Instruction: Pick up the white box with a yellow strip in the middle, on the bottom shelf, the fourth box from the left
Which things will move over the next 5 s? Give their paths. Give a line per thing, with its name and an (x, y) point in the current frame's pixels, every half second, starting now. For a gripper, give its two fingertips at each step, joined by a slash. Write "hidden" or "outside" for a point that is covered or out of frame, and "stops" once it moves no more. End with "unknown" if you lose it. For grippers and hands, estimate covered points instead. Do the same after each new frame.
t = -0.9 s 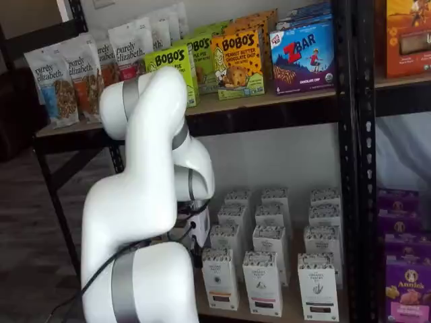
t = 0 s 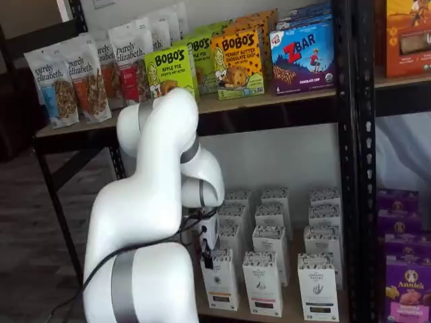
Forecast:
white box with yellow strip: (220, 279) (220, 279) (220, 279) (220, 279) (220, 279) (220, 279) (220, 278) (216, 281) (210, 285) (206, 283) (204, 276)
gripper: (209, 260)/(215, 241) (212, 260)/(217, 240) (214, 263)/(219, 244) (215, 265)/(221, 246) (217, 263)/(221, 248) (217, 263)/(221, 249) (217, 260)/(220, 250) (213, 263)/(216, 252) (207, 267)/(210, 256) (203, 265)/(207, 253) (202, 259)/(206, 246)

